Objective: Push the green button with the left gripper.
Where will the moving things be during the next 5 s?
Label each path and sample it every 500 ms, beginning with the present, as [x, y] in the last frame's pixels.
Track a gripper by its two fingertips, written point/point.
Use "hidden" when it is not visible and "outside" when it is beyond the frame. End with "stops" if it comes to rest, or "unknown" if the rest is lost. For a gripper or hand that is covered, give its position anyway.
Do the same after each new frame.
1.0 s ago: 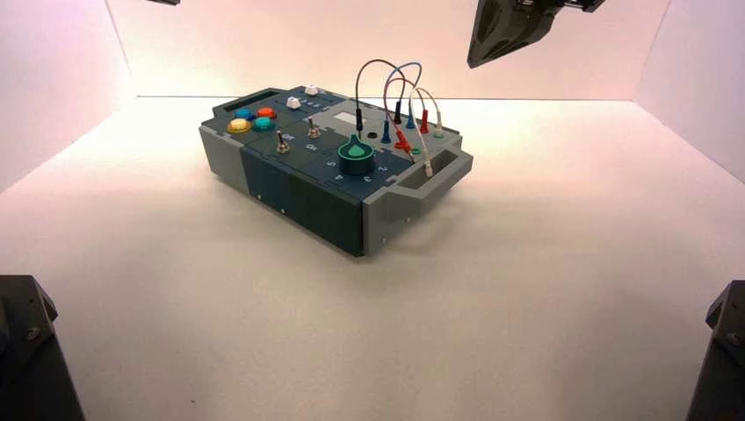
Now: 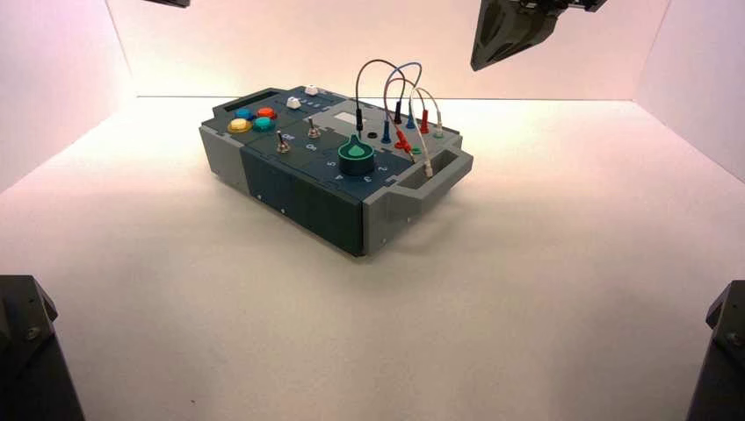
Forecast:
robot's left gripper: outside outside [198, 19]/[198, 19] [205, 36]/[205, 36] [215, 55]/[216, 55] [233, 66]/[233, 66] [245, 67]/[245, 67] [247, 89]/[247, 89] [248, 97]/[248, 97] [253, 96]/[254, 96] [255, 102]/[255, 102]
robot's right gripper: [485, 58]/[485, 58] [490, 53]/[490, 53] [490, 52]/[490, 52] [486, 63]/[486, 63] [481, 68]/[481, 68] [482, 64]/[482, 64] [472, 67]/[472, 67] stops

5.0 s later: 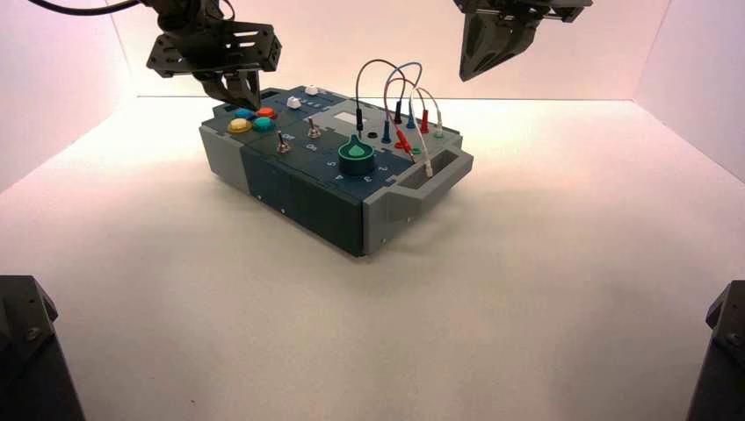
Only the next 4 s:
robot's left gripper: [255, 102]/[255, 102] [260, 108]/[260, 108] [266, 116]/[266, 116] [270, 102]/[270, 102] [273, 70]/[273, 70] [268, 39]/[268, 39] [250, 21]/[250, 21] [229, 18]/[229, 18] [224, 13]/[224, 13]
robot's right gripper: [472, 68]/[472, 68] [473, 70]/[473, 70] [473, 76]/[473, 76] [471, 76]/[471, 76] [470, 71]/[470, 71] [471, 54]/[471, 54] [473, 44]/[473, 44] [478, 40]/[478, 40] [481, 33]/[481, 33]

